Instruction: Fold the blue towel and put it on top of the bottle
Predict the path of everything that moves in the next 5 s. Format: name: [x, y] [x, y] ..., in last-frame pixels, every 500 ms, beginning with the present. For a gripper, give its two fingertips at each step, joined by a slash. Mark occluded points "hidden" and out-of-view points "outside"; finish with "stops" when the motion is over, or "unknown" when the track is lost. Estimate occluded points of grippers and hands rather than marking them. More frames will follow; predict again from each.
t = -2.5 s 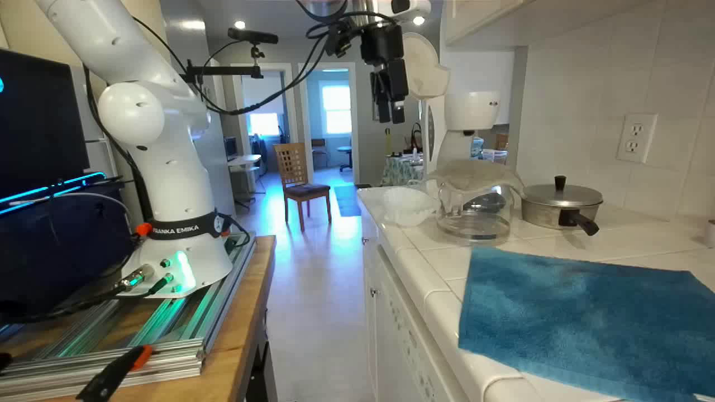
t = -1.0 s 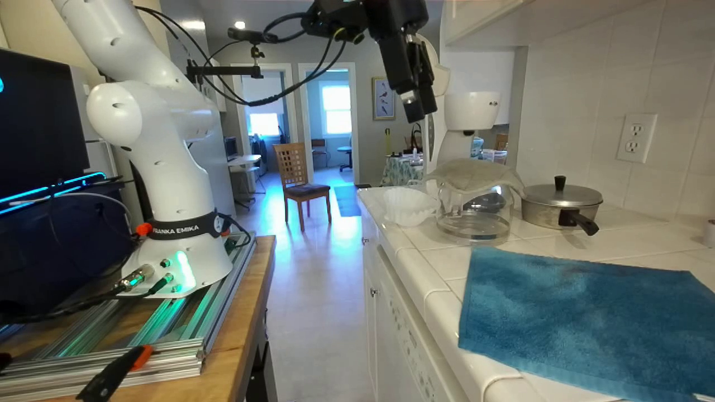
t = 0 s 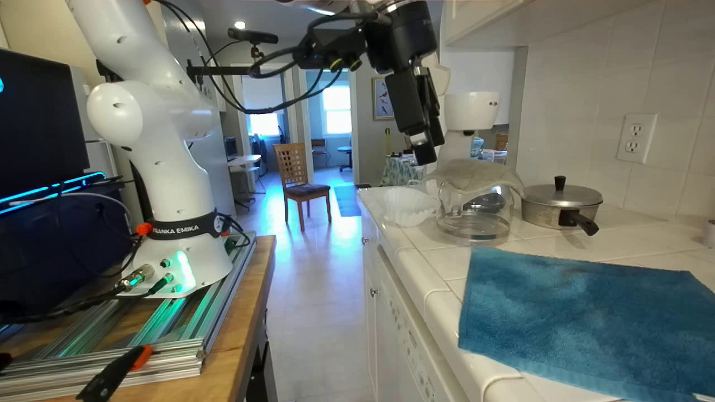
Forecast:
gripper: [429, 163]/[438, 147] [419, 175]/[432, 159] [408, 225]/[433, 200] [413, 240]/[438, 212] [413, 245]/[438, 216] [442, 278]/[459, 241] [461, 307]/[476, 258] [459, 349]/[476, 292] [474, 371]/[493, 309] [478, 361]/[496, 302] [477, 359]/[495, 301]

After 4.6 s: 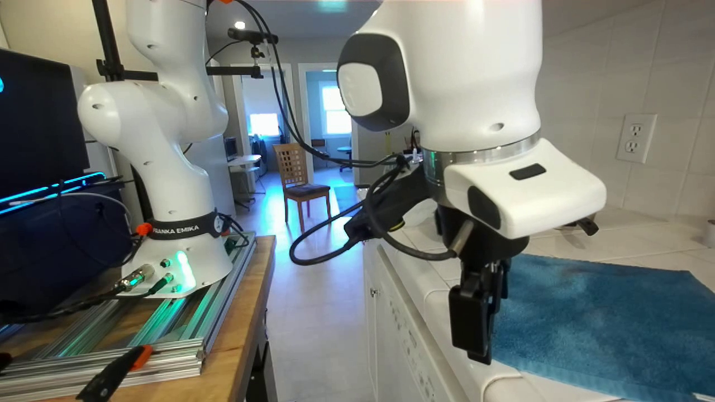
blue towel: [598, 320] [598, 320] [598, 320] [598, 320] [598, 320] [598, 320] [600, 323] [605, 324] [611, 324] [618, 323] [624, 322]
gripper: [478, 359]/[495, 300] [477, 359]/[496, 301] [476, 354]/[504, 301] [471, 358]/[503, 309] [471, 359]/[506, 312] [458, 356]/[498, 315] [459, 359]/[487, 335] [475, 349]/[485, 341] [493, 342]/[496, 340] [520, 334]/[523, 331] [560, 313]/[562, 310]

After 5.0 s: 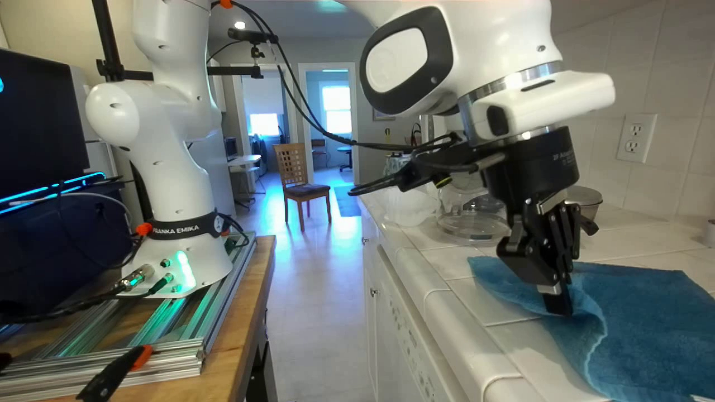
blue towel: [624, 322] [635, 316] [640, 304] [642, 294] [644, 286] [646, 287] [647, 287] [648, 288] [648, 290] stops
gripper: [560, 313]/[562, 310] [603, 284]/[605, 282] [635, 260]/[635, 257] [649, 237]/[648, 235] [667, 223]/[666, 221] [672, 228]/[670, 226] [675, 231]/[673, 230] [671, 236]/[669, 234] [680, 243]/[678, 242] [682, 244]/[680, 243] [683, 250]/[681, 248]

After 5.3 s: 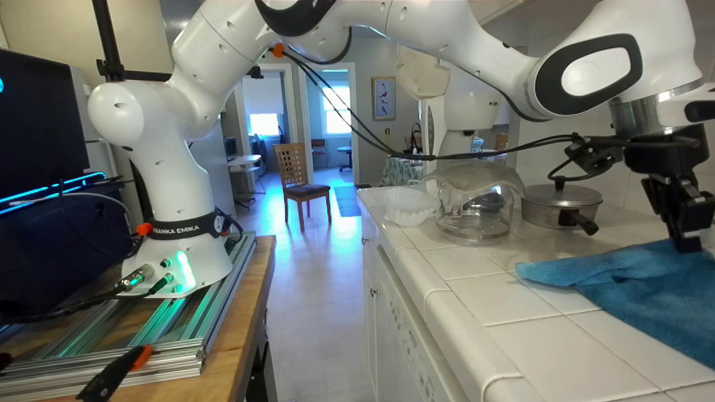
blue towel: [650, 296] [650, 301] [650, 301] [650, 301] [650, 301] [650, 301] [650, 301] [649, 300] [648, 296] [651, 291] [664, 287]
gripper: [690, 251]/[683, 246] [701, 253]/[676, 236] [670, 250]/[649, 228] [600, 249]/[594, 228] [545, 261]/[545, 239] [536, 269]/[531, 244] [528, 271]/[524, 257] [527, 266]/[527, 265] [549, 249]/[548, 247] [595, 219]/[594, 218] [647, 215]/[646, 214]

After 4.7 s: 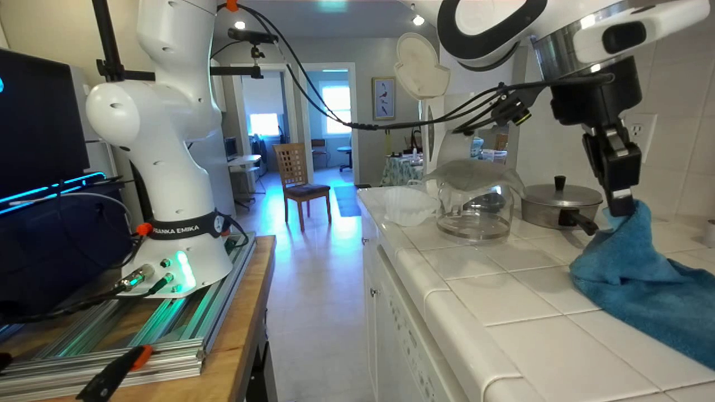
blue towel: [655, 288] [673, 288] [689, 297] [693, 311] [695, 317] stops
gripper: [622, 215]/[621, 214] [667, 217]/[666, 215] [710, 225]/[709, 224] outside outside outside outside outside outside outside/[701, 262] outside/[679, 280]

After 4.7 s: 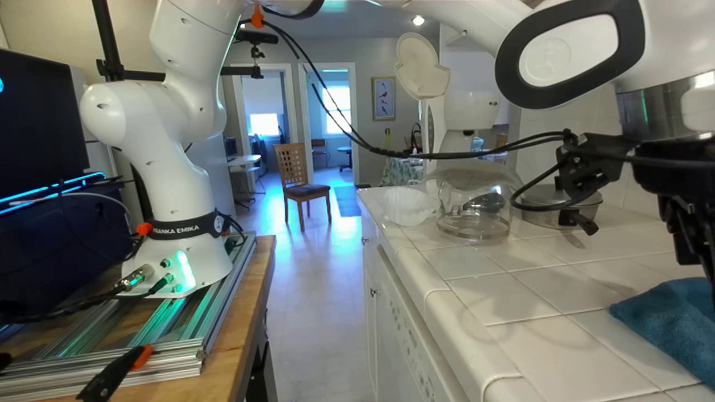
blue towel: [695, 322] [695, 322] [695, 322] [697, 323] [698, 323] [677, 311] [637, 271] [600, 221] [577, 177] [552, 148] [531, 140]
gripper: outside/[693, 267] outside/[676, 286] outside/[684, 297] outside/[703, 323] outside/[711, 326] [673, 292]/[671, 289] [632, 242]/[632, 240] [594, 191]/[593, 190] [571, 147]/[571, 147] [547, 124]/[547, 124] [523, 118]/[523, 118]

